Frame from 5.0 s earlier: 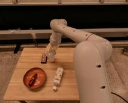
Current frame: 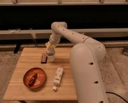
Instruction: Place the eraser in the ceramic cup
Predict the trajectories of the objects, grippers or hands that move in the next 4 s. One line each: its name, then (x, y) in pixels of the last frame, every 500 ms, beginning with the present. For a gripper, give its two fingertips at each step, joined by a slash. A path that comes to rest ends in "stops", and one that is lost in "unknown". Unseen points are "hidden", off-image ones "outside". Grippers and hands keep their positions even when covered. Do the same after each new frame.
robot's right gripper: (50, 49)/(51, 48) (48, 49)/(53, 48) (48, 49)/(53, 49) (48, 50)/(53, 49) (49, 50)/(53, 49) (48, 50)/(53, 49) (46, 50)/(55, 49) stops

